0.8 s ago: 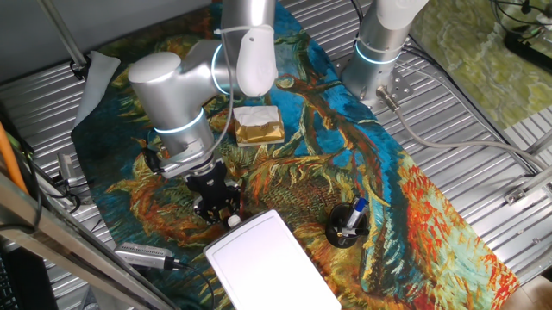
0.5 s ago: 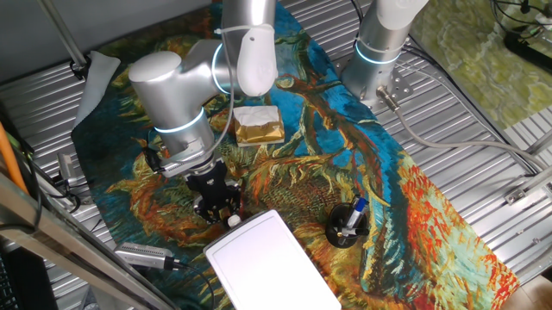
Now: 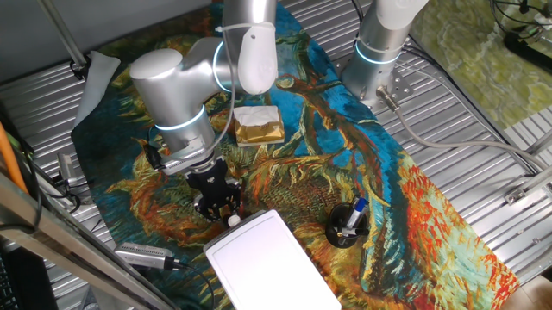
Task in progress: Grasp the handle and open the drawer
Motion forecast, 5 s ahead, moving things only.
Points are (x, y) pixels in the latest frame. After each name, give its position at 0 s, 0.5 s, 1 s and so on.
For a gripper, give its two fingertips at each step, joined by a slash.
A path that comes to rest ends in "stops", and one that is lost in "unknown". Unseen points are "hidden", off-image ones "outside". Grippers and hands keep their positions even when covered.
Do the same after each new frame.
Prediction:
gray plastic drawer: (260, 267) (260, 266) (257, 263) (254, 259) (251, 254) (250, 252) (248, 249) (245, 245) (242, 241) (240, 238) (238, 235)
gripper: (234, 220)/(226, 224) (234, 219)/(226, 224) (232, 217)/(225, 221) (229, 213)/(222, 218) (226, 209)/(219, 213) (224, 206)/(217, 211) (223, 204)/(216, 208) (220, 200)/(213, 205) (217, 197)/(210, 201) (215, 194)/(208, 198) (213, 191)/(207, 195)

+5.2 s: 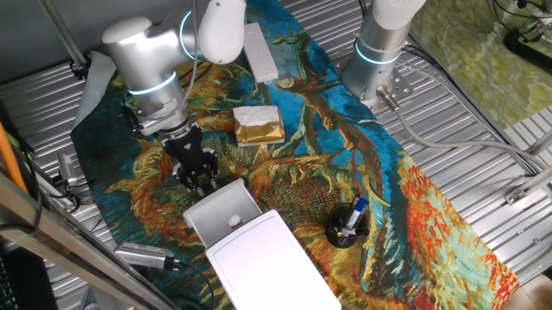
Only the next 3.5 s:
gripper: (213, 191)/(206, 195) (211, 189)/(204, 193) (211, 188)/(204, 192) (212, 188)/(201, 195) (211, 187)/(187, 203) stops

